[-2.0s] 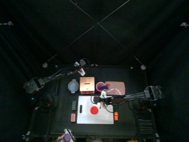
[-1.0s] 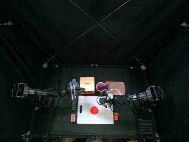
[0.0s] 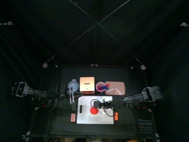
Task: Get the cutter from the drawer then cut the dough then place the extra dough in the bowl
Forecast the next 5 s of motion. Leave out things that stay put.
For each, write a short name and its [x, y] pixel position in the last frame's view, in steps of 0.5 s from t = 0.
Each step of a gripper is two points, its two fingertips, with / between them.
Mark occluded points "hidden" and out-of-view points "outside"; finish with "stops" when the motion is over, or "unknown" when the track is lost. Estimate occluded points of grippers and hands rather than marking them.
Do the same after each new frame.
left gripper: [83, 94]/[83, 95] [83, 95]/[83, 96] [83, 95]/[83, 96] [83, 95]/[83, 96] [86, 97]/[87, 102] [91, 105]/[90, 111] [92, 107]/[92, 112] stops
right gripper: [97, 104]/[97, 106] [95, 107]/[95, 109] [94, 108]/[94, 111] [94, 109]/[94, 111] [94, 107]/[95, 112] [98, 105]/[99, 113] [97, 105]/[99, 112] [97, 106]/[98, 113] [96, 106]/[97, 114] [96, 107]/[97, 113] [96, 108]/[96, 111]

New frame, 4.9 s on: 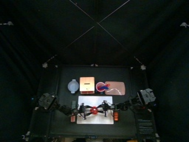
left gripper: [93, 108]/[92, 112] [93, 108]/[93, 111] [93, 109]/[93, 111] [93, 110]/[93, 111] [94, 110]/[94, 111] [93, 111]/[93, 112] [93, 109]/[92, 113] [92, 109]/[91, 113] [90, 110]/[90, 114] [89, 112]/[90, 114] [89, 113]/[89, 114]
right gripper: [96, 108]/[97, 111] [96, 109]/[96, 111] [96, 109]/[96, 111] [96, 109]/[96, 111] [96, 109]/[96, 111] [95, 110]/[95, 111] [94, 110]/[94, 112] [93, 111]/[94, 112] stops

